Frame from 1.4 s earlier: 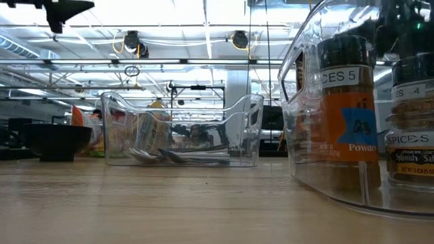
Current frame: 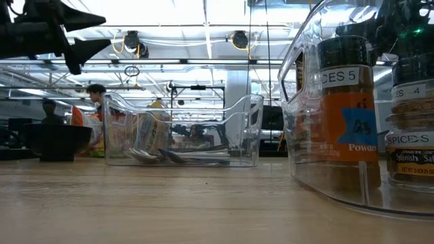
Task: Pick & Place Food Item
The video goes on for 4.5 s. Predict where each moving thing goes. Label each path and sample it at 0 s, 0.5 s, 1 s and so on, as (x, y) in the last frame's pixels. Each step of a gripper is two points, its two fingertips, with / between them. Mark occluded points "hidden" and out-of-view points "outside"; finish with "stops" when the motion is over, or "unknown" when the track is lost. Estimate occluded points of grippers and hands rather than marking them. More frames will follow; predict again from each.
robot's left gripper: (112, 41)/(106, 19) (115, 55)/(109, 33) (115, 67)/(112, 46) stops
robot's right gripper: (330, 42)/(330, 42) (330, 42)/(330, 42) (330, 42)/(330, 42) (330, 42)/(330, 42) (330, 42)/(330, 42) (325, 69)/(325, 69) stops

